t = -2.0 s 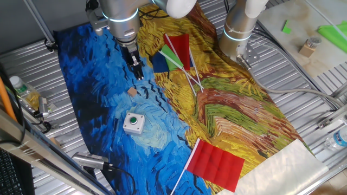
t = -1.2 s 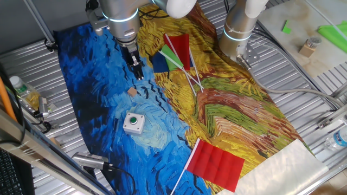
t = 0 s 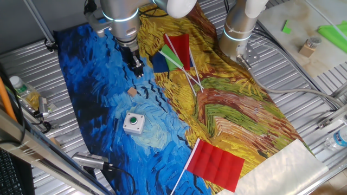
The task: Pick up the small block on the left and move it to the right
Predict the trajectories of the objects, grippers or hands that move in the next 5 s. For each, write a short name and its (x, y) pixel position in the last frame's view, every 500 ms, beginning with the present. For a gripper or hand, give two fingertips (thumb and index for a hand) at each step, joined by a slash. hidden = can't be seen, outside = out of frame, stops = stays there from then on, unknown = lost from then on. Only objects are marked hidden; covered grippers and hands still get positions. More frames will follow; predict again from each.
gripper: (139, 79)/(129, 67) (137, 75)/(132, 72) (134, 74)/(134, 74) (134, 74)/(134, 74) (134, 74)/(134, 74) (134, 74)/(134, 74) (134, 74)/(134, 74) (134, 74)/(134, 74) (136, 74)/(129, 70) (136, 75)/(129, 70) (134, 73)/(132, 72)

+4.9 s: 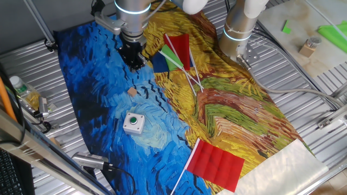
human hand: outside outside outside outside outside outside outside outside outside (336, 146)/(341, 144) (340, 152)/(345, 149)

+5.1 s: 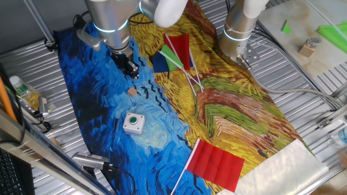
gripper: (133, 81)/(126, 76) (133, 85)/(126, 80) (133, 88)/(126, 84) (134, 91)/(127, 87) (136, 94)/(126, 88) (136, 95)/(127, 88) (135, 94)/(129, 90) (135, 96)/(129, 91) stops

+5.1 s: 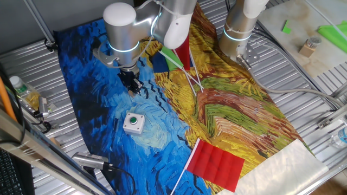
small wooden block: (133, 92) (131, 90) (129, 88) (127, 90) (125, 94) (124, 97) (124, 97) (124, 97) (124, 96) (125, 98) (132, 109)
gripper: (135, 96)/(131, 93) (134, 95)/(130, 92) (132, 92)/(128, 89) (127, 90)/(124, 87) (126, 97)/(122, 93) (125, 99)/(121, 95) (125, 99)/(122, 95) (125, 99)/(122, 95) (126, 99)/(121, 95) (125, 99)/(121, 95) (126, 102)/(122, 99)

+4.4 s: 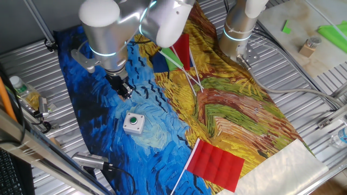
small wooden block: (124, 96) (130, 107) (137, 117) (142, 125) (146, 133) (149, 140) (151, 142) stops
gripper: (125, 99)/(121, 95) (126, 101)/(121, 97) (132, 111)/(128, 107) (143, 127)/(139, 122) (147, 136)/(144, 131) (149, 141)/(145, 136) (152, 144)/(148, 139) (154, 145)/(150, 140) stops

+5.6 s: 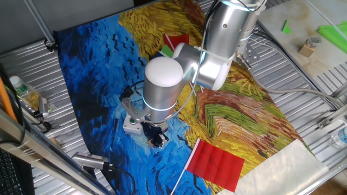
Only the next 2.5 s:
gripper: (155, 146)/(151, 142) (156, 147)/(150, 140) (155, 147)/(149, 140) (151, 142)/(144, 135) (147, 131)/(140, 124) (146, 123)/(141, 117)

